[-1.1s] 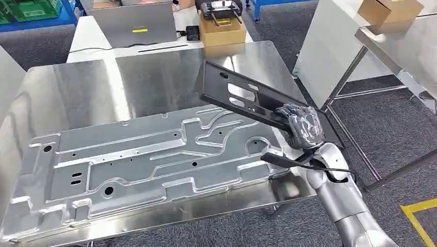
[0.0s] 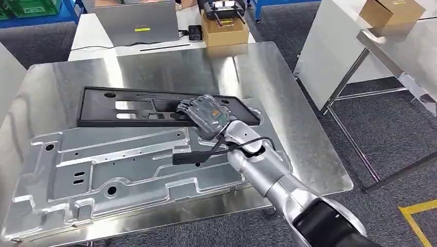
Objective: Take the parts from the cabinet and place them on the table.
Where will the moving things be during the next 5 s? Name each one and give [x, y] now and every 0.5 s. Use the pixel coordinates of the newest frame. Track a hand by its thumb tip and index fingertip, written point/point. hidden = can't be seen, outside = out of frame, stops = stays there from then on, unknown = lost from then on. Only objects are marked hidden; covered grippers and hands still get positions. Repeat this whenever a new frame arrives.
black plastic license plate holder: [167, 108] [171, 127] [175, 142] [177, 149] [179, 155] [180, 155] [180, 148] [180, 136] [180, 124] [186, 107] [194, 88]
right robot hand: [180, 121]/[178, 107] [173, 133]/[167, 102] [167, 142]/[156, 94] [160, 133]/[148, 74] [153, 125]/[140, 54] [147, 139]/[129, 64] [146, 149]/[126, 72] [148, 151]/[128, 75] [150, 152]/[130, 77] [144, 161]/[120, 84] [134, 178]/[106, 98]

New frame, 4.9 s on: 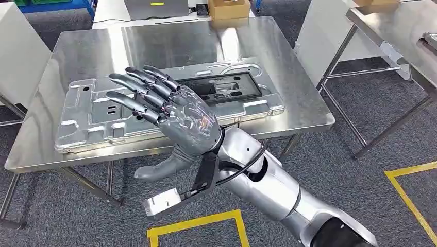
black plastic license plate holder: [197, 91] [186, 76] [195, 63] [195, 50] [199, 38] [191, 27] [195, 17] [186, 10] [185, 7] [186, 5] [188, 3]
right robot hand: [135, 175]/[106, 94] [130, 192]/[102, 115] [183, 204]/[168, 161] outside outside outside outside outside outside outside outside

